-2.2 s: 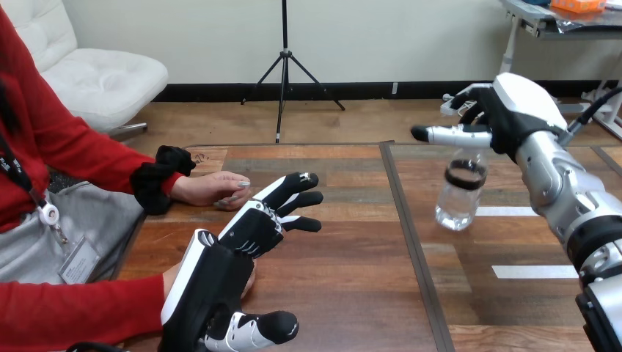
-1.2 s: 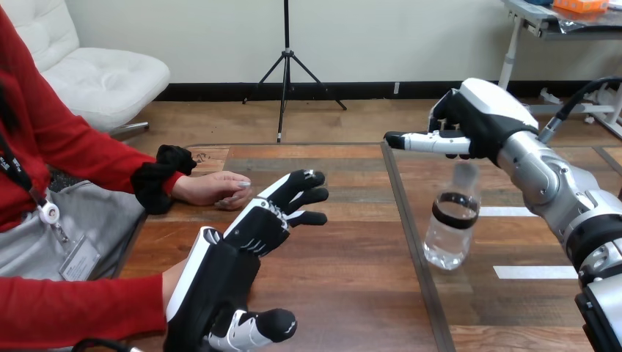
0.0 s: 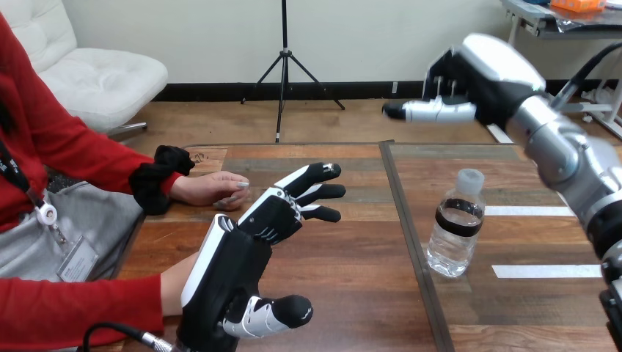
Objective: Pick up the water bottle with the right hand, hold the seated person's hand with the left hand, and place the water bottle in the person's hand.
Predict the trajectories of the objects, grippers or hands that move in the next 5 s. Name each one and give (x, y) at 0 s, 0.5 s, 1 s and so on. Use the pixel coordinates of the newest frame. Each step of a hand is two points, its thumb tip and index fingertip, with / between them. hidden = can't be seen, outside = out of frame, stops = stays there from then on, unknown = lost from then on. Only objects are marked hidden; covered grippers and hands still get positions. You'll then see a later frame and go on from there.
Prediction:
left robot hand: (307, 310)/(337, 169) (310, 299)/(340, 159) (311, 291)/(343, 153) (309, 288)/(341, 152) (306, 287)/(338, 152) (303, 290)/(335, 155) (301, 297)/(333, 161) (297, 303)/(329, 165) (292, 307)/(325, 166) (286, 311)/(321, 167) (279, 314)/(317, 169)
right robot hand: (384, 110)/(425, 97) (381, 76)/(424, 64) (383, 54)/(420, 40) (402, 52)/(425, 21) (428, 59)/(452, 4) (436, 78)/(474, 9) (426, 101)/(470, 32) (417, 119)/(462, 53) (411, 134)/(458, 70) (405, 149)/(454, 87) (400, 163)/(450, 103)
person's left hand, with black scrunchie: (248, 184)/(247, 193) (248, 183)/(246, 193) (249, 183)/(246, 193) (249, 183)/(247, 193) (248, 183)/(246, 193) (246, 183)/(245, 193) (248, 183)/(246, 193) (249, 183)/(247, 193) (245, 189)/(242, 200) (238, 198)/(234, 210) (232, 208)/(227, 220)

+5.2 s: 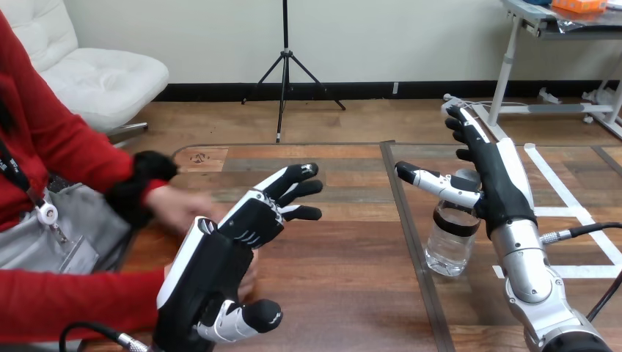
left robot hand: (277, 315)/(315, 169) (269, 317)/(311, 168) (260, 320)/(307, 167) (254, 323)/(303, 166) (255, 327)/(304, 168) (246, 328)/(299, 168) (236, 323)/(291, 170) (230, 319)/(281, 170) (228, 315)/(273, 169) (222, 315)/(267, 169) (217, 315)/(261, 172)
right robot hand: (398, 169)/(448, 110) (396, 181)/(447, 125) (395, 193)/(447, 140) (395, 202)/(447, 153) (398, 201)/(452, 153) (404, 203)/(461, 157) (405, 213)/(465, 174) (401, 225)/(460, 188) (401, 229)/(459, 192) (405, 231)/(461, 196) (409, 232)/(456, 202)
person's left hand, with black scrunchie: (229, 212)/(224, 224) (216, 215)/(216, 220) (203, 218)/(209, 216) (192, 219)/(203, 213) (189, 218)/(200, 211) (181, 219)/(193, 212) (176, 223)/(189, 215) (205, 202)/(208, 207) (231, 178)/(229, 190) (241, 174)/(240, 185) (245, 177)/(243, 187)
person's right hand, with ring: (253, 249)/(257, 260) (249, 243)/(254, 255) (246, 238)/(252, 251) (241, 232)/(247, 247) (232, 227)/(237, 242) (225, 226)/(230, 240) (216, 235)/(221, 247) (229, 236)/(234, 246) (241, 233)/(247, 243) (248, 236)/(249, 247) (251, 240)/(249, 251)

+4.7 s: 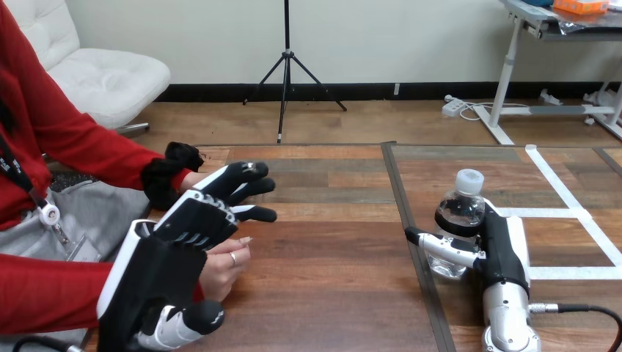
clear water bottle with black band: (458, 226) (458, 226) (459, 227) (457, 229) (448, 230) (433, 231) (425, 232) (415, 232) (401, 222) (395, 216) (388, 212)
left robot hand: (219, 315)/(264, 169) (217, 315)/(259, 173) (219, 321)/(258, 177) (207, 328)/(259, 176) (210, 334)/(259, 177) (213, 335)/(260, 180) (229, 346)/(255, 184) (243, 351)/(254, 193) (258, 339)/(258, 192) (272, 335)/(265, 202) (273, 331)/(266, 198)
right robot hand: (407, 232)/(461, 199) (411, 232)/(452, 204) (414, 231)/(442, 211) (411, 230)/(437, 214) (403, 232)/(428, 216) (389, 235)/(414, 219) (378, 237)/(404, 220) (367, 237)/(393, 220) (352, 230)/(378, 207) (342, 229)/(367, 201) (334, 227)/(360, 199)
person's left hand, with black scrunchie: (243, 176)/(242, 187) (246, 177)/(244, 187) (247, 178)/(245, 188) (249, 178)/(247, 188) (250, 178)/(248, 188) (254, 178)/(252, 188) stops

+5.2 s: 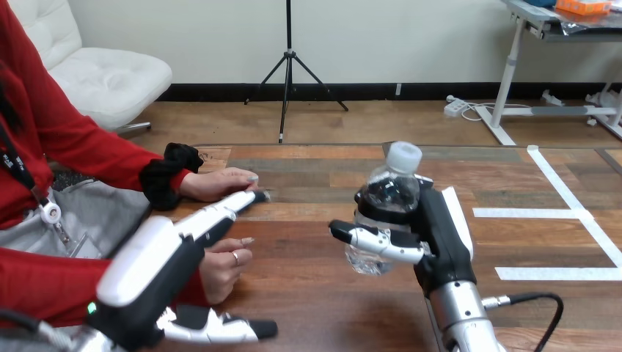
clear water bottle with black band: (386, 210) (382, 197) (379, 193) (381, 193) (385, 193) (391, 186) (399, 174) (402, 166) (406, 156) (406, 152) (407, 149)
left robot hand: (274, 329)/(266, 196) (249, 298)/(245, 179) (226, 291)/(226, 184) (207, 291)/(209, 186) (188, 295)/(192, 189) (169, 317)/(181, 213) (178, 332)/(187, 236) (196, 312)/(200, 217) (210, 296)/(210, 206) (208, 296)/(207, 209) (204, 295)/(202, 208)
right robot hand: (331, 227)/(358, 197) (327, 214)/(353, 183) (322, 211)/(348, 180) (324, 211)/(349, 179) (328, 209)/(354, 178) (333, 202)/(358, 172) (338, 193)/(364, 160) (340, 187)/(367, 152) (341, 178)/(368, 142) (340, 174)/(367, 138) (340, 172)/(367, 135)

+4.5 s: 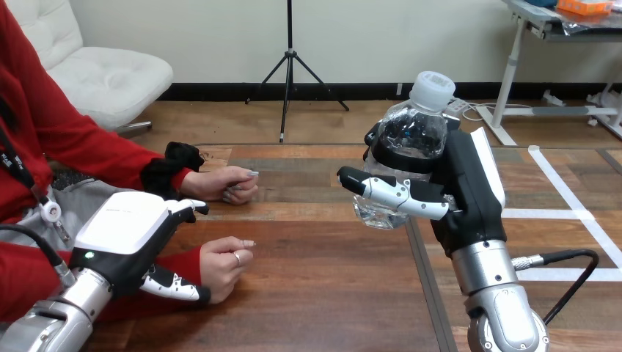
clear water bottle with black band: (406, 152) (407, 149) (408, 146) (412, 144) (415, 141) (419, 139) (420, 137) (422, 136) (420, 137) (419, 138) (415, 140)
left robot hand: (208, 296)/(207, 209) (204, 295)/(202, 208) (199, 295)/(196, 206) (199, 290)/(194, 205) (199, 286)/(192, 204) (198, 282)/(191, 203) (199, 278)/(200, 201) (199, 275)/(208, 200) (198, 276)/(207, 202) (198, 277)/(205, 207) (200, 280)/(204, 212)
right robot hand: (340, 174)/(367, 138) (340, 172)/(367, 135) (339, 170)/(367, 132) (342, 168)/(371, 130) (346, 166)/(374, 127) (349, 163)/(377, 124) (349, 162)/(378, 123) (350, 161)/(379, 122) (349, 162)/(378, 123) (348, 162)/(377, 125) (345, 163)/(374, 126)
person's right hand, with ring: (255, 243)/(252, 255) (256, 243)/(253, 255) (258, 243)/(254, 255) (261, 243)/(257, 254) (265, 244)/(259, 254) (269, 244)/(262, 254) (275, 227)/(268, 237) (279, 212)/(273, 223) (281, 211)/(274, 224) (280, 217)/(274, 230) (279, 223)/(273, 235)

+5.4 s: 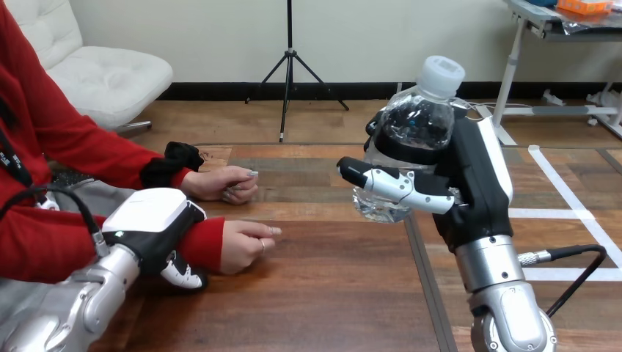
clear water bottle with black band: (410, 141) (401, 142) (391, 142) (372, 144) (348, 151) (327, 165) (311, 179) (304, 191) (301, 201) (301, 205) (301, 209)
left robot hand: (203, 283)/(205, 216) (211, 293)/(209, 218) (221, 293)/(218, 216) (230, 292)/(228, 216) (239, 290)/(237, 214) (246, 293)/(245, 216) (250, 304)/(249, 223) (250, 308)/(245, 225) (252, 306)/(248, 223) (253, 302)/(250, 219) (255, 299)/(252, 215)
right robot hand: (340, 164)/(368, 127) (332, 167)/(361, 129) (323, 168)/(351, 130) (305, 170)/(333, 131) (283, 180)/(310, 140) (263, 194)/(289, 154) (250, 211)/(274, 169) (244, 223)/(268, 181) (242, 233)/(265, 191) (242, 237)/(264, 195) (241, 242)/(264, 199)
person's right hand, with ring: (281, 230)/(274, 242) (285, 235)/(278, 248) (292, 235)/(285, 248) (298, 234)/(294, 247) (306, 237)/(302, 249) (310, 241)/(307, 253) (314, 250)/(313, 264) (316, 255)/(316, 270) stops

